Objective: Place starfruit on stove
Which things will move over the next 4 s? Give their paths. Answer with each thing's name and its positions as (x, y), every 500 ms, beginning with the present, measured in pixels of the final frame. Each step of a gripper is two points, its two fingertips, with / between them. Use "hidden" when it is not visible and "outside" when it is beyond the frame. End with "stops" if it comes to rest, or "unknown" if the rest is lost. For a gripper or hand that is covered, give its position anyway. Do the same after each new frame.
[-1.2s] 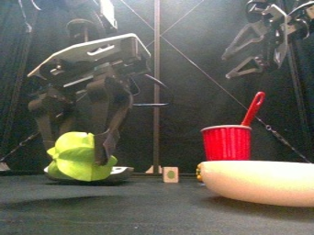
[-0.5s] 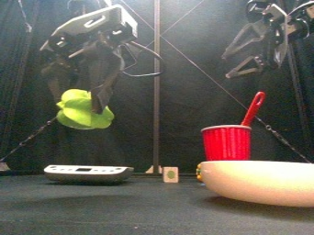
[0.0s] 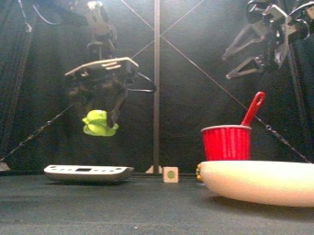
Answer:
green starfruit: (100, 123) (107, 144) (113, 156) (117, 157) stops
left gripper: (87, 124)/(111, 128) (95, 147)/(119, 148) (102, 160)/(126, 159) (104, 164)/(131, 157) (106, 163)/(133, 150) (107, 163)/(133, 149) (108, 163)/(134, 147) (108, 163)/(133, 147) (104, 164)/(130, 150)

